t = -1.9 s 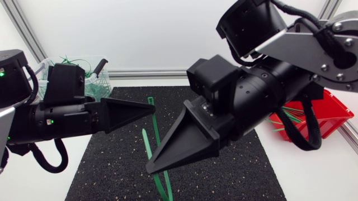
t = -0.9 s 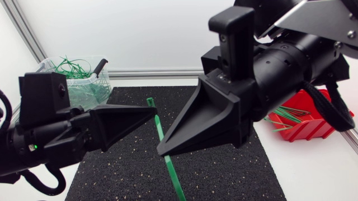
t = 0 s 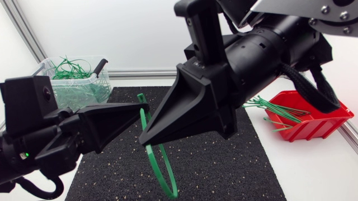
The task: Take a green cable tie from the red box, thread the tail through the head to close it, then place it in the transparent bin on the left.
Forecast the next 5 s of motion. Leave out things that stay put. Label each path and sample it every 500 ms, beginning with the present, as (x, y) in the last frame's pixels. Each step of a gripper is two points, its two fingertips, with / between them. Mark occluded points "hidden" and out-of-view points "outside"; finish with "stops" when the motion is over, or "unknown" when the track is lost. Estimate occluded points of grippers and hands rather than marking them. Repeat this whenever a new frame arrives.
green cable tie: (158, 147) (159, 154) (160, 159) (159, 160) (159, 160) (160, 160) (160, 160) (161, 162) (162, 163) (163, 164) (166, 169)
robot's left gripper: (149, 108)/(149, 108) (154, 119)/(154, 119) (153, 119)/(153, 119) (151, 119)/(151, 120) (152, 120)/(152, 120) (153, 121)/(153, 121) (153, 120)/(153, 120) (154, 121)/(154, 121) (155, 124)/(155, 125) (157, 128)/(157, 128) (157, 130)/(157, 130)
robot's right gripper: (137, 146)/(137, 146) (137, 147)/(137, 147) (138, 147)/(138, 147) (139, 145)/(139, 145) (140, 147)/(140, 147) (139, 146)/(139, 146) (140, 147)/(140, 147) (140, 147)/(140, 147) (140, 147)/(140, 147) (143, 141)/(143, 141) (143, 136)/(144, 137)

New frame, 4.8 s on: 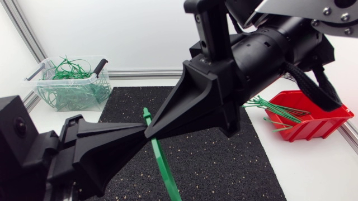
green cable tie: (164, 166) (168, 173) (167, 177) (166, 178) (168, 176) (169, 175) (169, 174) (170, 171) (168, 166) (170, 164) (169, 143)
robot's left gripper: (158, 130)/(158, 130) (159, 140)/(159, 140) (157, 146)/(157, 146) (159, 147)/(159, 147) (160, 147)/(160, 147) (160, 147)/(160, 147) (160, 147)/(160, 147) (159, 143)/(159, 143) (159, 138)/(159, 138) (159, 138)/(159, 138) (166, 123)/(166, 123)
robot's right gripper: (143, 138)/(143, 138) (137, 124)/(156, 146) (148, 103)/(167, 130) (135, 105)/(154, 129) (136, 118)/(146, 130) (138, 122)/(143, 128) (140, 131)/(140, 132) (136, 124)/(136, 124) (135, 118)/(135, 118) (138, 117)/(138, 117) (143, 92)/(169, 125)

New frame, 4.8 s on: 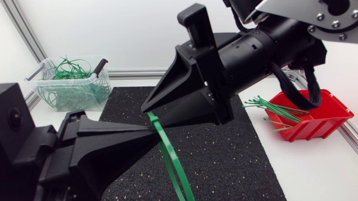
green cable tie: (173, 164) (164, 112) (107, 71) (75, 51) (65, 44) (80, 51) (98, 75) stops
robot's left gripper: (165, 135)/(165, 135) (152, 96)/(152, 96) (89, 58)/(89, 58) (62, 40)/(62, 40) (53, 36)/(54, 36) (62, 39)/(70, 39) (51, 43)/(77, 45) (37, 47)/(67, 49) (46, 74)/(76, 77) (39, 90)/(71, 91) (35, 104)/(68, 105)
robot's right gripper: (137, 110)/(154, 128) (174, 80)/(198, 106) (232, 73)/(260, 78) (279, 62)/(313, 62) (308, 67)/(347, 64) (315, 73)/(357, 71) (313, 85)/(354, 82) (313, 92)/(355, 88) (302, 105)/(342, 103) (285, 118)/(319, 116) (280, 122)/(312, 121)

